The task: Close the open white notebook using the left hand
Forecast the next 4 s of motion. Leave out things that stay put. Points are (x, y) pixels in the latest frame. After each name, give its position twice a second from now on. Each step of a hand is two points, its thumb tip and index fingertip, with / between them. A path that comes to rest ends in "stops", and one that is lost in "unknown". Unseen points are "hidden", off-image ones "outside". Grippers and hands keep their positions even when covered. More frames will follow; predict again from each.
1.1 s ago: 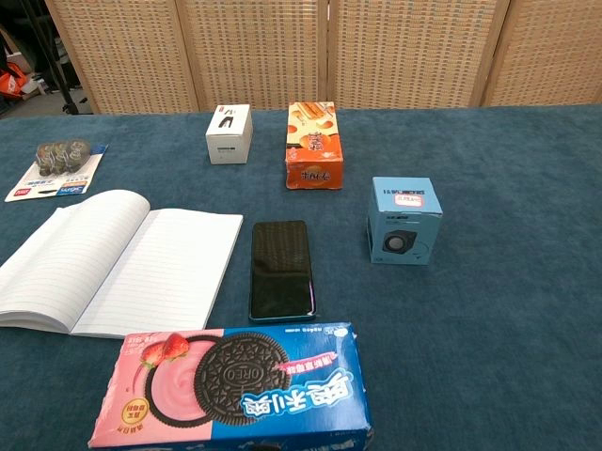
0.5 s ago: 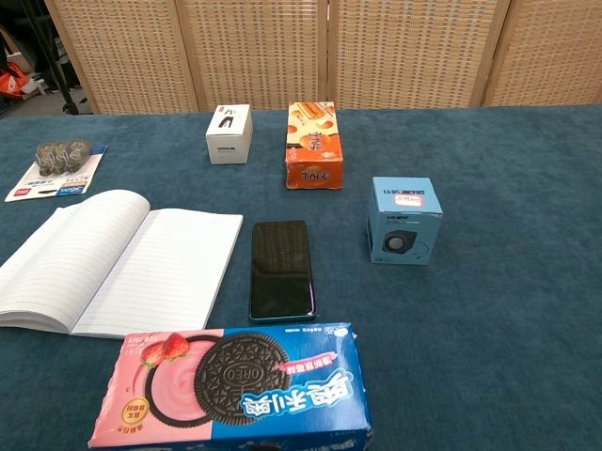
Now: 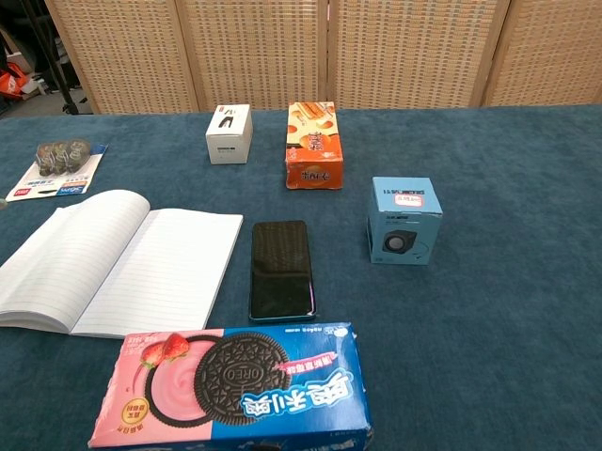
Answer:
white notebook with yellow spine: (109, 266) (109, 266) (110, 265) (112, 263) (112, 261) (109, 255) (102, 241) (126, 247) (153, 264)
left robot hand: (0, 305)/(6, 204) (2, 332)/(41, 226) (10, 333)/(50, 228) (20, 327)/(56, 228) (21, 323)/(55, 223) (15, 305)/(52, 217) (8, 268)/(53, 199) (35, 256)/(101, 206) (53, 240)/(126, 188)

